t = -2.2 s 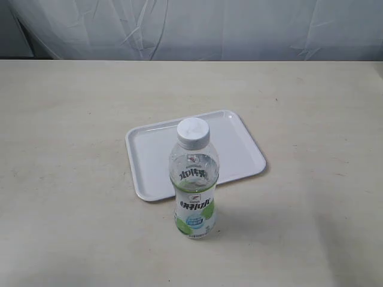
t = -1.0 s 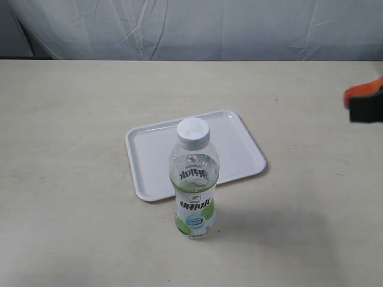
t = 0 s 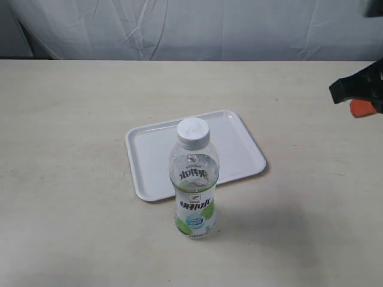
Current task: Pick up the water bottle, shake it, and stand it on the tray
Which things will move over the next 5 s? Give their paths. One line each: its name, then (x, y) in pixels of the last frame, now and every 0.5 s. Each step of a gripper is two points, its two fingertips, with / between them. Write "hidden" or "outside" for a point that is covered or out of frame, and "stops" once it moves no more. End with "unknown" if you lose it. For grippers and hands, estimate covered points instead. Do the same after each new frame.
clear water bottle with white cap: (194, 179) (194, 179) (194, 179) (194, 179) (194, 178) (194, 171) (200, 148) (205, 115) (208, 109) (209, 113) (211, 119)
robot's right gripper: (355, 109)/(355, 109) (264, 179)/(264, 179) (250, 220)/(250, 220) (213, 231)/(262, 201) (172, 221)/(217, 193) (175, 188)/(213, 168) (144, 207)/(175, 177) (195, 130)/(233, 115) (161, 117)/(201, 92) (172, 105)/(214, 81) (181, 181)/(214, 150)

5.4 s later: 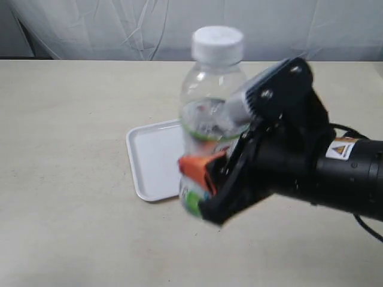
clear water bottle with white cap: (212, 124) (214, 145) (232, 115) (269, 86) (256, 145) (220, 91) (205, 128) (190, 98) (180, 108) (181, 120) (182, 120)
robot's right gripper: (182, 162)/(216, 134) (190, 162)/(223, 138) (212, 151)/(243, 122) (236, 114)/(274, 94) (226, 170)/(261, 150) (175, 129)/(215, 105) (190, 130)/(227, 100) (174, 112)/(206, 95) (162, 138)/(186, 120) (163, 139)/(192, 121) (175, 154)/(208, 135)

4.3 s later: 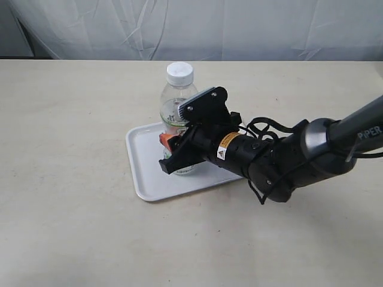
robot's right gripper: (163, 138)/(188, 122) (170, 149)/(202, 130) (185, 151)/(215, 134) (243, 170)/(247, 168) (287, 142)/(291, 141) outside outside outside stops

